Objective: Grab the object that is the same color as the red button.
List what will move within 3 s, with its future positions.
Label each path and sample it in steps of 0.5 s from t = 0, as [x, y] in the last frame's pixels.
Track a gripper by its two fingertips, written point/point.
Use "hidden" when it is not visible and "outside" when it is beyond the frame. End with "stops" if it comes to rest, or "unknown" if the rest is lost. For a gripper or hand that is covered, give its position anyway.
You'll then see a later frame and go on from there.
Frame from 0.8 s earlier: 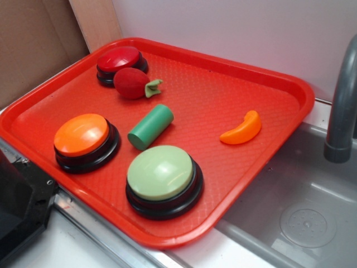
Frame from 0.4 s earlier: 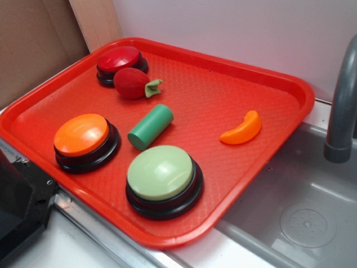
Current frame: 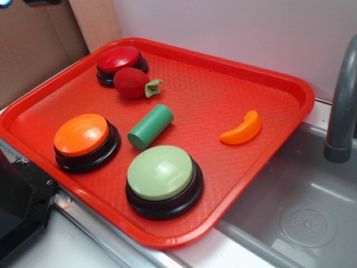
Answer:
red plush radish with green leaves: [135, 84] [135, 84] [136, 84] [138, 82] [140, 79] [135, 58] [130, 20]
robot's right gripper: [17, 16]/[57, 13] [79, 68]/[123, 56] [108, 92]/[148, 80] [119, 99]/[157, 88] [126, 96]/[158, 87] [124, 88]/[150, 86] [125, 30]/[151, 27]

